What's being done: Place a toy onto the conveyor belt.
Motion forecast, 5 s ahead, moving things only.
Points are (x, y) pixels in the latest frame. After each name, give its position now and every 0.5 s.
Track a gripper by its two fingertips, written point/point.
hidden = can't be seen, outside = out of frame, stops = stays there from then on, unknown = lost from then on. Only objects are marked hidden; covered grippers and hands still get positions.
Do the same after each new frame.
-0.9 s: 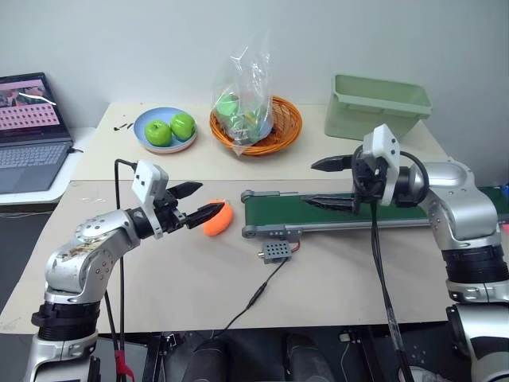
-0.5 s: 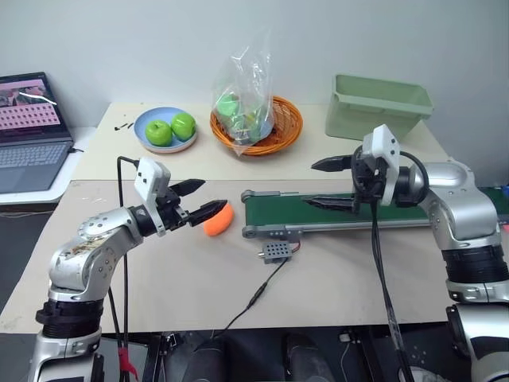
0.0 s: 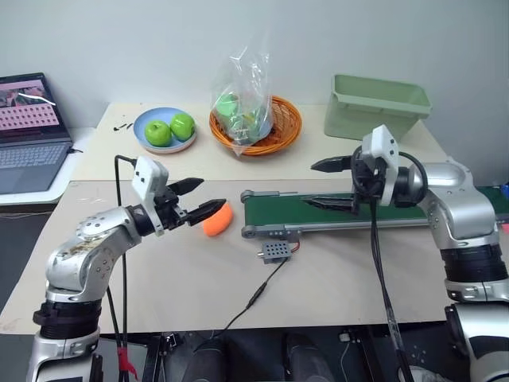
orange plush carrot toy: (218, 217) (218, 217) (218, 217) (218, 217) (219, 217) (227, 199) (240, 174) (265, 190) (283, 202) (312, 202) (356, 201)
left gripper: (204, 180)/(227, 200) (150, 216)/(171, 219) (188, 222)/(199, 219) (201, 227)/(215, 211) (210, 226)/(217, 217) (219, 204)/(221, 203) (232, 173)/(230, 180) (258, 187)/(254, 195) (268, 193)/(262, 215) (240, 170)/(252, 198) (223, 175)/(241, 204)
right gripper: (310, 167)/(301, 199) (306, 168)/(298, 200) (312, 171)/(303, 203) (315, 173)/(304, 204) (316, 172)/(305, 204) (316, 171)/(305, 203) (316, 169)/(305, 202) (323, 171)/(310, 203) (324, 172)/(312, 204) (323, 168)/(311, 201) (316, 158)/(306, 192)

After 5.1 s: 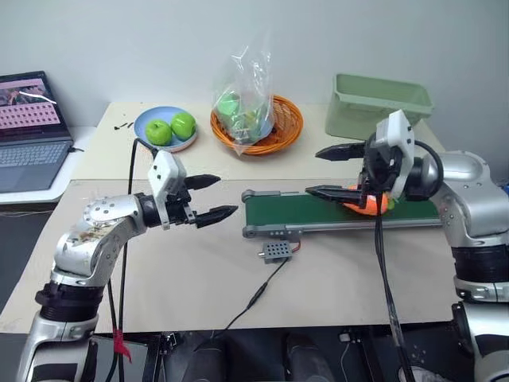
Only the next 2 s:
orange plush carrot toy: (366, 201) (408, 200) hidden (487, 195) hidden
left gripper: (221, 178)/(239, 207) (215, 169)/(236, 195) (215, 171)/(237, 197) (208, 169)/(231, 194) (208, 169)/(231, 194)

